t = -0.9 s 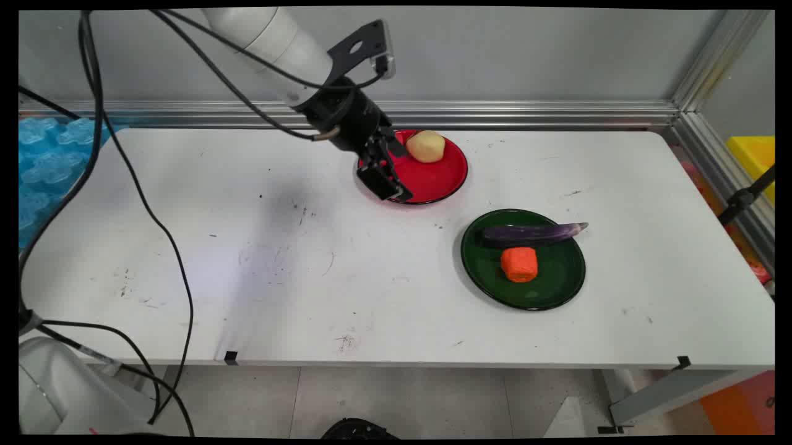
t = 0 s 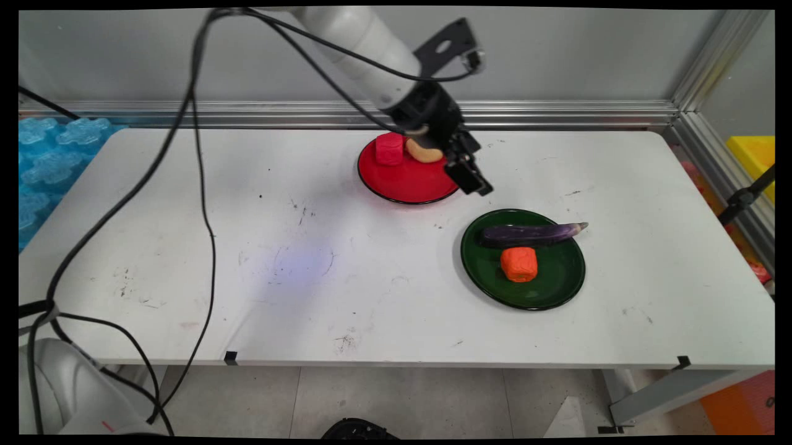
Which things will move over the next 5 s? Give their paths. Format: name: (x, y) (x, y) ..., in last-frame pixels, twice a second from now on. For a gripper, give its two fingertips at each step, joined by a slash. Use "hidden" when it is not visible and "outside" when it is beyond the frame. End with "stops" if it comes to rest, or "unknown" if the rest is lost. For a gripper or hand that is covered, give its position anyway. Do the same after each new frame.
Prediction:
purple eggplant: (530, 235) (530, 235) (530, 235) (530, 235) (530, 235) (529, 233) (527, 218) (507, 195) (441, 188) (386, 204) (379, 217)
robot gripper: (486, 193)/(476, 150) (523, 207)/(511, 165) (543, 225)/(532, 190) (547, 242)/(539, 210) (543, 249)/(539, 220) (536, 243)/(534, 224) (536, 228)/(532, 209) (514, 202)/(513, 183) (448, 195)/(445, 177) (396, 212)/(393, 194) (387, 228)/(384, 206)

